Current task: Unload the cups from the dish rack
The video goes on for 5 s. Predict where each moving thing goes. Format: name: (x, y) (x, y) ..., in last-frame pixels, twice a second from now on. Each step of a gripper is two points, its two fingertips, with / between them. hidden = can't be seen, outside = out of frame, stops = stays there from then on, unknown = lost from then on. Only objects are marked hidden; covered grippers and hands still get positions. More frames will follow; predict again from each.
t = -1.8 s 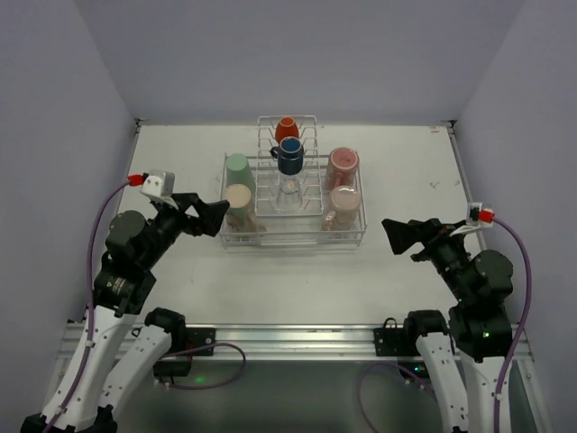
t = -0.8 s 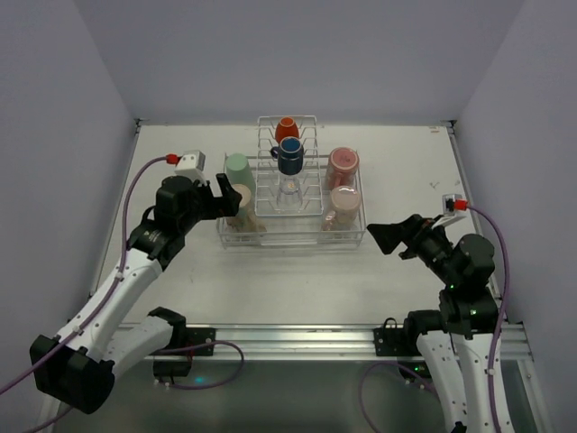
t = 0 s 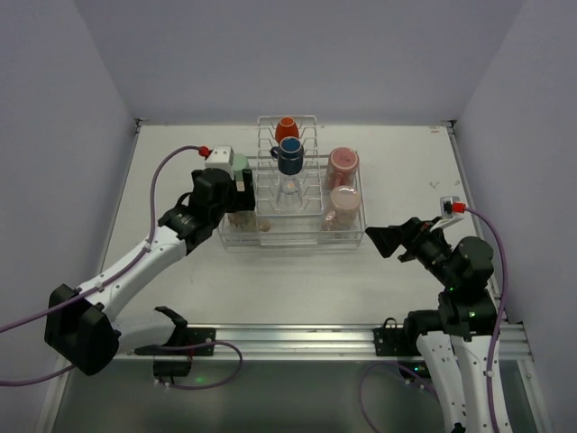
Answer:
cream mug with coral pattern: (242, 208) (242, 208) (244, 209) (244, 208) (242, 207) (235, 199) (216, 185) (216, 173) (254, 179) (277, 200) (275, 204)
robot's left gripper: (220, 191)/(252, 191) (220, 189)/(253, 190) (223, 191)/(255, 192) (226, 193)/(254, 194) (223, 191)/(251, 191) (212, 185)/(242, 185) (185, 176)/(217, 173) (172, 159)/(205, 157) (233, 162)/(251, 180) (255, 175)/(264, 198) (254, 172)/(263, 197)
robot's right gripper: (369, 228)/(387, 227) (367, 230)/(386, 229) (367, 230)/(386, 229) (367, 230)/(385, 229) (366, 230)/(384, 229) (364, 229)/(381, 228) (355, 222)/(370, 222) (335, 206)/(346, 202) (313, 190)/(317, 186) (312, 190)/(305, 187) (336, 207)/(332, 202)

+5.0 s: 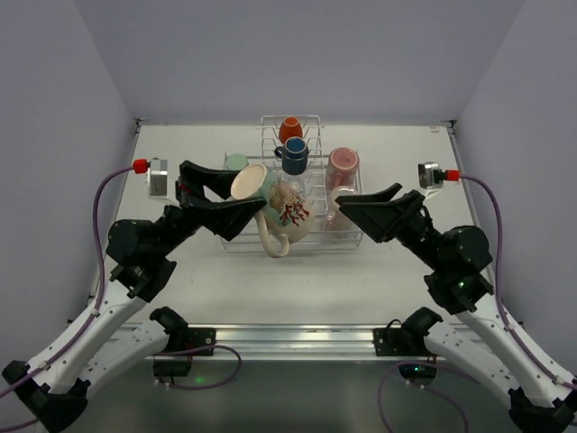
cream mug with coral pattern: (275, 204) (274, 203) (278, 204) (286, 206) (349, 144) (387, 151) (396, 162) stops
robot's left gripper: (254, 173)/(262, 198) (257, 173)/(265, 197) (253, 175)/(260, 200) (246, 188)/(259, 214) (190, 189)/(221, 200) (188, 216)/(222, 218) (186, 214)/(219, 215) (186, 213)/(220, 213) (192, 206)/(225, 207) (212, 169)/(245, 165) (221, 163)/(252, 161)
robot's right gripper: (339, 205)/(335, 199) (303, 221)/(296, 219) (292, 218)/(283, 215) (292, 213)/(292, 212) (353, 144)/(356, 143) (400, 128)/(403, 129) (382, 158)/(384, 158) (383, 161)/(389, 161) (385, 133)/(416, 137) (383, 176)/(409, 181) (375, 177)/(400, 179)

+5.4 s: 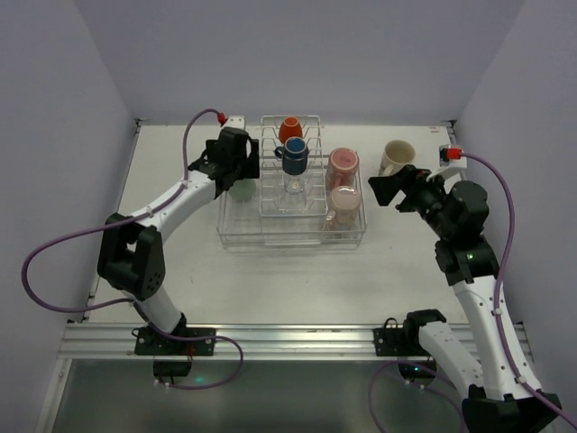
mint green cup: (241, 178) (239, 165) (245, 160) (254, 162) (275, 185) (307, 158) hidden hidden (426, 193) stops
robot's left gripper: (224, 167)/(252, 166) (223, 155)/(245, 155) (177, 135)/(203, 130) (230, 158)/(241, 165) (247, 174)/(252, 185) (238, 174)/(255, 188) (189, 205)/(220, 214) (188, 212)/(220, 222) (189, 213)/(221, 223) stops
robot's right gripper: (372, 178)/(396, 180) (364, 181)/(388, 181) (344, 182)/(362, 179) (311, 197)/(315, 186) (291, 188)/(294, 180) (300, 165)/(301, 164) (439, 149)/(440, 149) (421, 179)/(422, 179) (415, 185)/(418, 186) (409, 174)/(434, 183) (356, 191)/(388, 195)

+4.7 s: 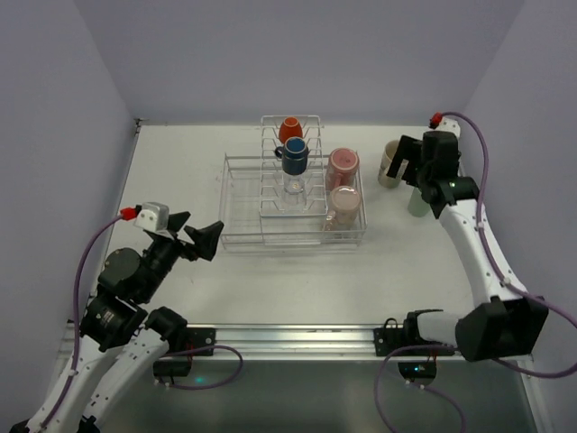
pearly pale pink mug: (343, 208) (343, 208) (343, 208) (343, 208) (343, 208) (352, 193) (373, 183) (356, 187) (327, 196) (316, 201) (295, 203)
robot's left gripper: (191, 212)/(222, 222) (192, 211)/(224, 219) (192, 211)/(224, 218) (192, 211)/(224, 218) (192, 211)/(224, 218) (192, 210)/(224, 218) (205, 204)/(234, 216) (241, 193)/(255, 213) (277, 202)/(276, 217) (301, 217)/(299, 230) (300, 212)/(300, 214)
robot's right gripper: (396, 165)/(427, 174) (340, 203)/(371, 206) (330, 201)/(362, 202) (329, 201)/(360, 200) (330, 200)/(360, 199) (338, 187)/(369, 188) (363, 174)/(395, 180) (375, 180)/(401, 181) (343, 186)/(353, 181) (333, 194)/(338, 187) (318, 212)/(322, 205)

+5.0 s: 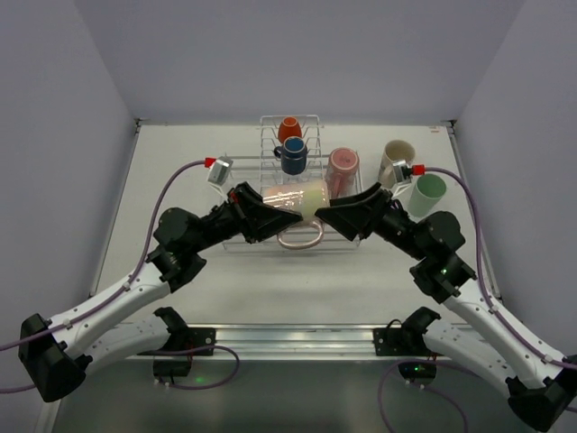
pearly pale pink mug: (296, 203) (285, 207) (204, 193) (163, 158) (164, 179) (165, 189) stops
robot's left gripper: (301, 212)/(301, 214) (292, 214)/(294, 217) (212, 194)/(217, 195) (168, 149)/(173, 148) (173, 181)/(177, 179) (173, 186)/(176, 185) (169, 187)/(177, 184) (155, 184)/(183, 173) (181, 145)/(212, 142) (196, 179)/(225, 189) (204, 184)/(232, 195)
robot's right gripper: (318, 212)/(321, 204) (344, 217)/(356, 205) (351, 215)/(373, 206) (360, 222)/(383, 209) (356, 230)/(378, 216) (346, 236)/(370, 224) (341, 230)/(367, 222) (345, 219)/(368, 213) (353, 186)/(374, 187) (340, 156)/(368, 157) (331, 154)/(361, 154)

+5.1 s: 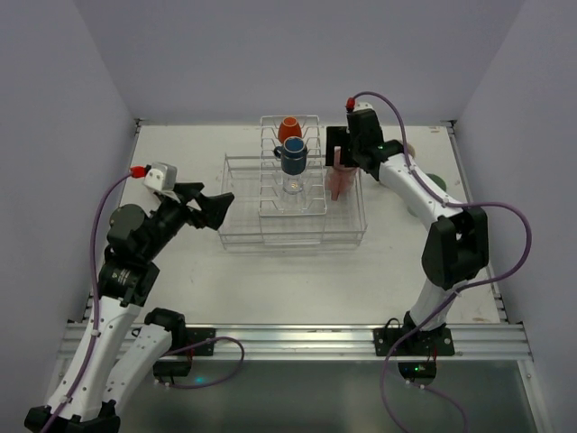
pink mug with ghost pattern: (342, 171) (339, 171) (336, 171) (339, 169) (350, 157) (365, 158) (340, 173) (322, 181) (300, 179) (207, 160) (189, 217)
robot's left gripper: (204, 184)/(232, 195) (204, 184)/(233, 195) (203, 184)/(232, 194) (204, 184)/(232, 194) (214, 184)/(239, 196) (240, 178)/(250, 195) (300, 178)/(308, 195) (321, 191)/(323, 195) (313, 194)/(314, 197) (206, 163)/(210, 163) (196, 216)/(200, 217)
robot's right gripper: (330, 156)/(361, 155) (324, 157)/(353, 155) (322, 160)/(352, 158) (324, 162)/(352, 161) (347, 139)/(379, 142) (367, 148)/(397, 151) (352, 168)/(366, 164) (338, 177)/(342, 173) (333, 181)/(334, 177) (335, 192)/(342, 183) (349, 192)/(370, 183)

